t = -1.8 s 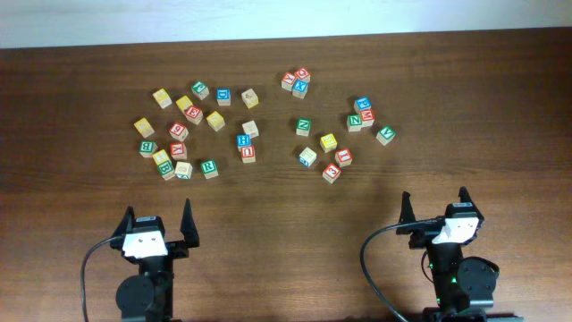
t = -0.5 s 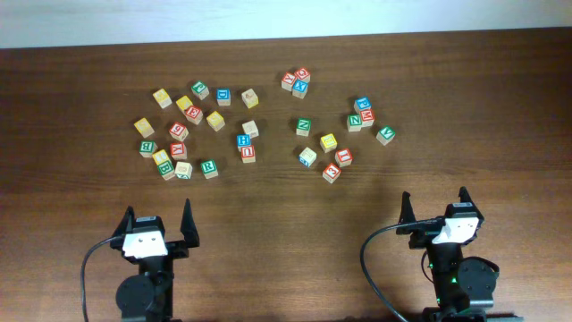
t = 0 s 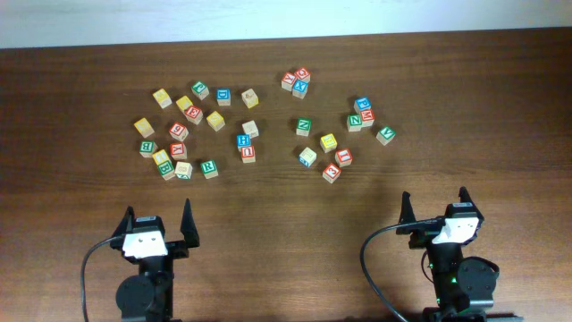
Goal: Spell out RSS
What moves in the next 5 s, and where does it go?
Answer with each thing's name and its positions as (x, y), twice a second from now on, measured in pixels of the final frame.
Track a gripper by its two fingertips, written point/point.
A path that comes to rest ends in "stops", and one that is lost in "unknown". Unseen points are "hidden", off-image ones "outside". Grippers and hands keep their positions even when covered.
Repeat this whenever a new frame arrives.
robot's left gripper: (132, 208)/(181, 202) (202, 200)/(242, 234) (183, 200)/(233, 249) (207, 145)/(240, 177) (209, 173)/(250, 165) (189, 178)/(231, 164) (200, 181)/(233, 171) (197, 175)/(223, 168) (199, 173)/(223, 166) stops

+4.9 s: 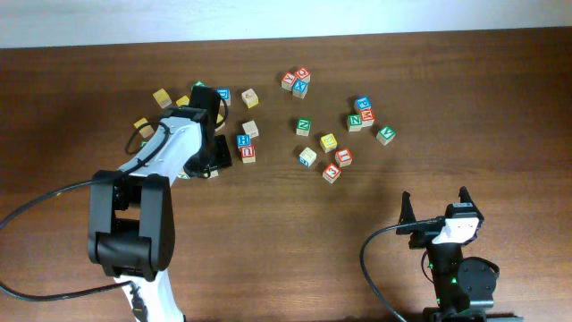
green R letter block: (209, 169) (209, 169) (210, 169) (211, 171) (220, 165) (240, 179) (258, 202) (269, 215) (268, 213) (267, 212) hidden
robot's left gripper: (201, 170)/(222, 165) (201, 173)/(220, 169) (204, 171)/(219, 167) (207, 169)/(216, 167) (214, 165)/(222, 163) (276, 200)/(284, 200) (268, 209)/(276, 209) (264, 213)/(276, 213) (266, 213)/(275, 212) (262, 212)/(273, 211) (260, 211)/(273, 210)

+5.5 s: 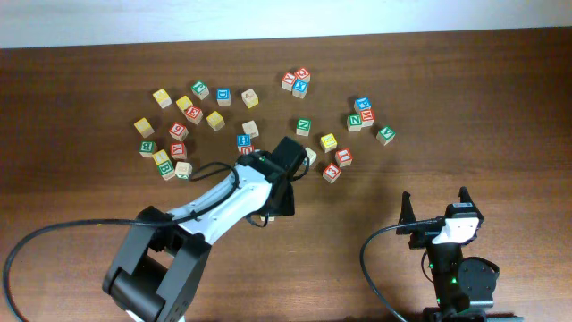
yellow letter block: (215, 121) hidden (215, 121) (215, 121) (215, 121) (215, 121) (215, 121) (216, 122) (217, 125) (220, 130) (223, 132)
robot's left gripper: (254, 208)/(282, 207) (215, 154)/(258, 142) (161, 152)/(200, 129) (180, 104)/(222, 85) (196, 123)/(231, 105) (204, 131)/(229, 117) (205, 129)/(221, 120) (209, 125)/(218, 120) (210, 125)/(219, 120) (212, 113)/(227, 106) (210, 140)/(231, 133)

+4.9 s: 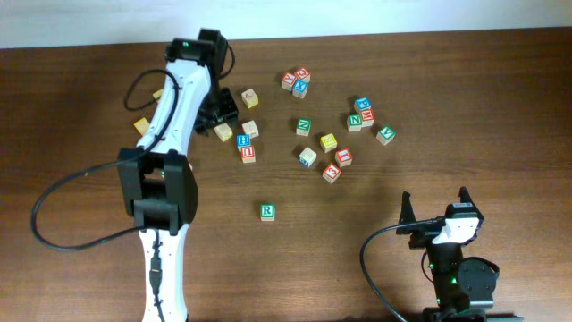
yellow letter block: (223, 132) (223, 132) (223, 134) (222, 135) (221, 139) (220, 141) (219, 141) (217, 142) (218, 146) (230, 157) (268, 189)
robot's left gripper: (209, 132)/(228, 125) (213, 137)/(233, 129) (217, 138)/(229, 134) (217, 142)/(227, 138) (215, 144)/(225, 140) (206, 145)/(231, 136) (198, 149)/(222, 141) (211, 150)/(230, 146) (215, 148)/(224, 146) (224, 159)/(232, 156) (281, 193)/(289, 193)

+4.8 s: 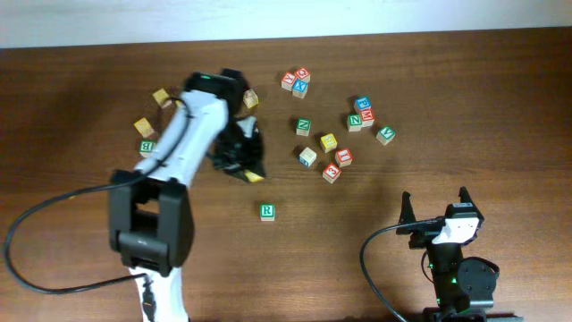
yellow letter block: (253, 174) (299, 221) (289, 255) (283, 277) (286, 282) (286, 283) (286, 283) hidden hidden (286, 283) (288, 284)
robot's left gripper: (255, 179)/(262, 178) (296, 227)/(304, 228) (281, 272)/(290, 273) (279, 281)/(293, 281) (280, 279)/(293, 279) (281, 220)/(300, 223) (254, 222)/(278, 224) (271, 281)/(293, 278) (276, 292)/(299, 288) (275, 290)/(301, 283) (279, 285)/(298, 280)

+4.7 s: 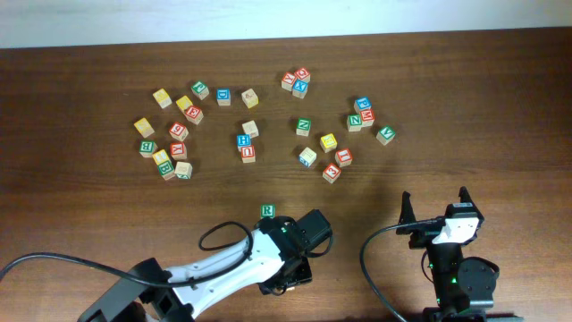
yellow letter block: (286, 283) (289, 284) (293, 286) (269, 272) (240, 262) (228, 260) (226, 259) (226, 259) hidden hidden hidden
robot's left gripper: (274, 284)/(299, 278) (279, 288)/(295, 284) (287, 292)/(296, 291) (267, 276)/(275, 271) (234, 265)/(240, 256) (217, 268)/(223, 254) (192, 255)/(200, 239) (172, 252)/(188, 237) (214, 277)/(230, 263) (224, 273)/(239, 259) (225, 269)/(237, 256)

